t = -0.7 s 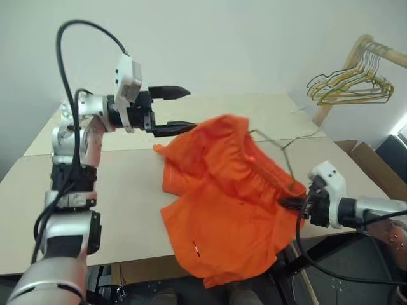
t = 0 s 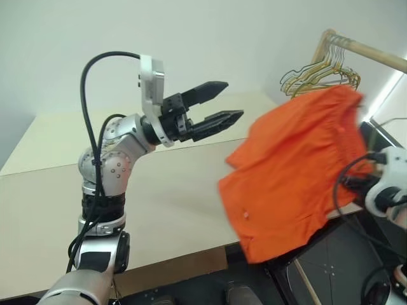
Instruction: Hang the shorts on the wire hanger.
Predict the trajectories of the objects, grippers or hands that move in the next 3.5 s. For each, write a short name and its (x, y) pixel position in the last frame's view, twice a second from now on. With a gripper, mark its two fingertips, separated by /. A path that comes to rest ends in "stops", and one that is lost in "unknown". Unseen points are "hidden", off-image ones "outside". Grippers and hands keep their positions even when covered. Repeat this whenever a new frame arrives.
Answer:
orange shorts: (296, 172) (327, 166) (350, 166) (361, 174) (363, 181) (356, 184) (350, 187) (351, 194)
left gripper: (228, 84)/(244, 112) (224, 85)/(240, 112) (219, 85)/(235, 111) (215, 82)/(231, 109) (209, 85)/(226, 112) (195, 100)/(212, 126) (182, 114)/(199, 140) (171, 130)/(188, 156)
right gripper: (340, 178)/(338, 181) (361, 167)/(361, 170) (385, 163)/(383, 166) (404, 170)/(404, 173) (396, 167)/(394, 173) (362, 131)/(347, 141) (329, 95)/(299, 108) (289, 97)/(263, 114)

